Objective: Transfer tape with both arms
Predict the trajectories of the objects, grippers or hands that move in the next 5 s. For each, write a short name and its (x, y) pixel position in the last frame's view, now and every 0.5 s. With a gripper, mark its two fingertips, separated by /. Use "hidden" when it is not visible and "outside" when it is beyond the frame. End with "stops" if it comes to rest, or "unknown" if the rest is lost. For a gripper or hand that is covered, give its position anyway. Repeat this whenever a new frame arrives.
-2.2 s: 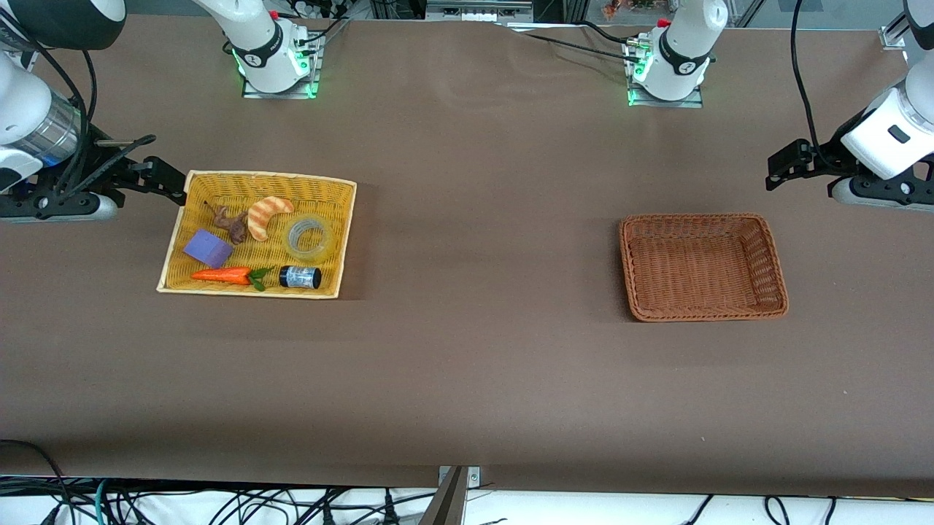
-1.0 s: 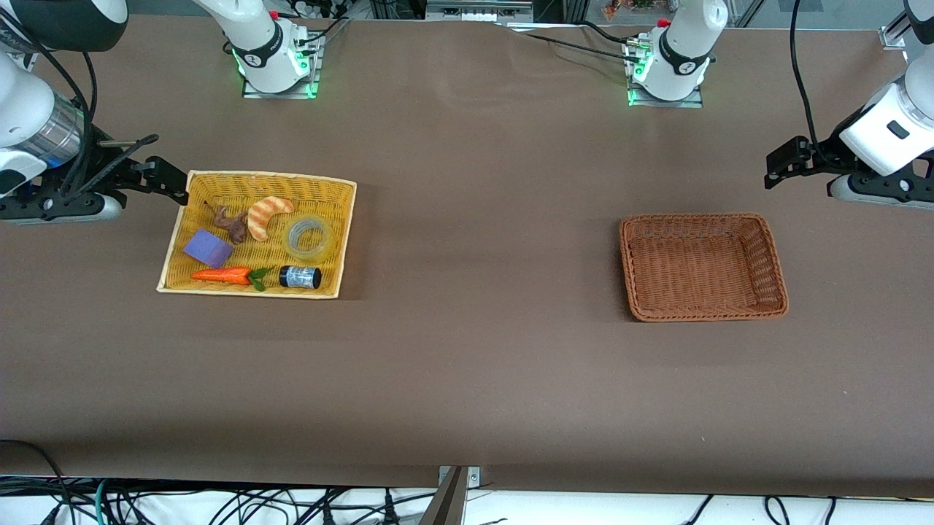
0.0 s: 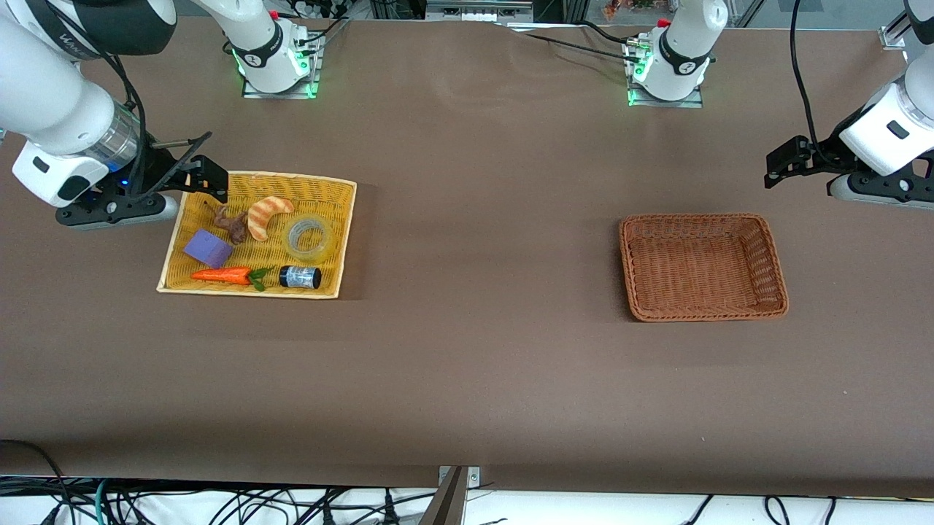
yellowish tape roll: (308, 238) (308, 238) (308, 238) (308, 238) (308, 238) (308, 238) (311, 240) (316, 244) (335, 245) (421, 230) (491, 217)
robot's right gripper: (167, 205)/(222, 198) (162, 208)/(218, 202) (155, 211)/(210, 205) (160, 215)/(213, 210) (219, 253)/(265, 249) (256, 256)/(296, 251) (264, 243)/(302, 239) (281, 240)/(294, 239) (298, 250)/(307, 248) (388, 227)/(397, 226) (478, 209)/(487, 210)

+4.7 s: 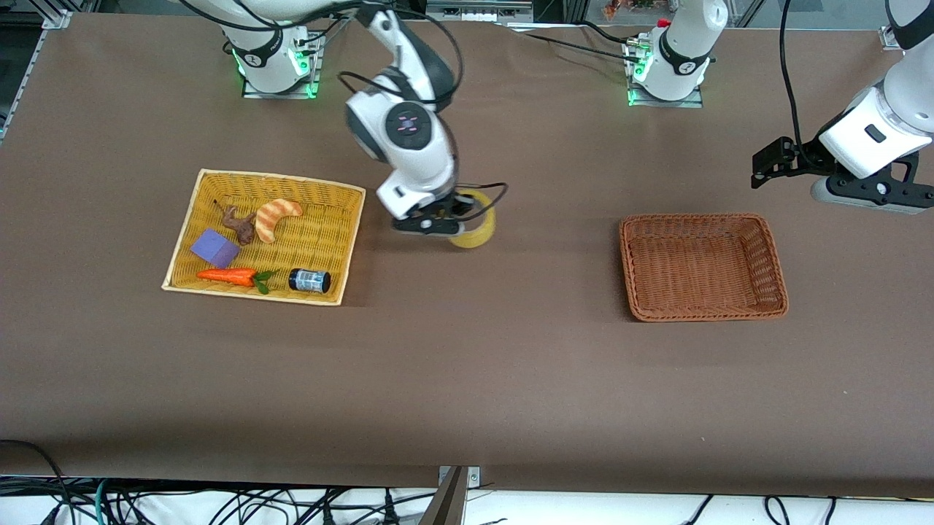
yellowish tape roll: (470, 219) (507, 216) (508, 220) (506, 223) (506, 223) (506, 223) (506, 223) (506, 223) (506, 223) (536, 224) (633, 242)
robot's left gripper: (754, 183)/(811, 192) (754, 183)/(811, 192) (753, 185)/(808, 194) (752, 186)/(807, 195) (718, 180)/(771, 193) (609, 186)/(657, 199) (518, 215)/(557, 225) (507, 226)/(542, 238) (511, 230)/(527, 237) (536, 231)/(545, 234) (650, 244)/(661, 247)
robot's right gripper: (438, 216)/(447, 216) (483, 210)/(492, 211) (484, 215)/(492, 215) (476, 218)/(499, 221) (387, 221)/(432, 226) (213, 200)/(266, 197) (143, 185)/(199, 180) (143, 182)/(198, 177) stops

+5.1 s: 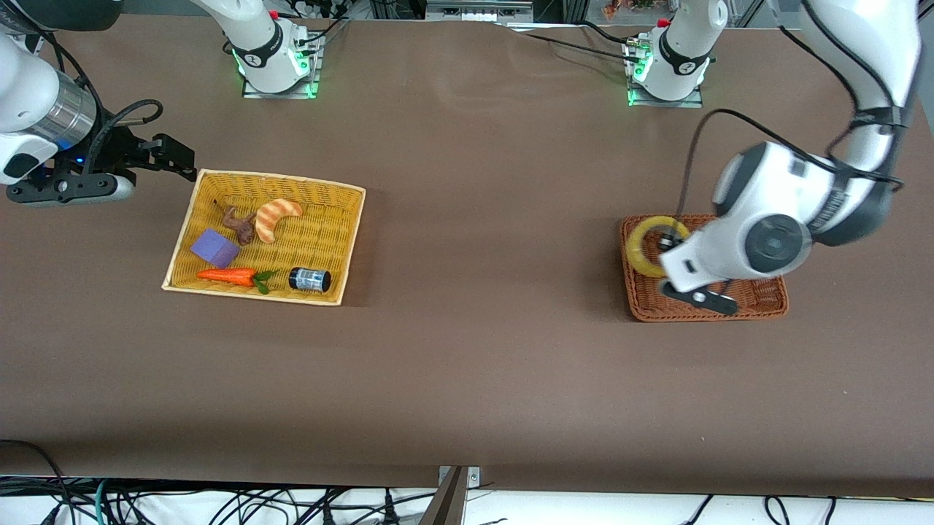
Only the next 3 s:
yellowish tape roll: (657, 246) (672, 262) stops
robot's left gripper: (674, 251)/(685, 254) (690, 267)/(699, 271) (681, 265)/(699, 273) (675, 264)/(714, 281) (736, 229)/(791, 246) (798, 223)/(856, 233) (784, 198)/(842, 206)

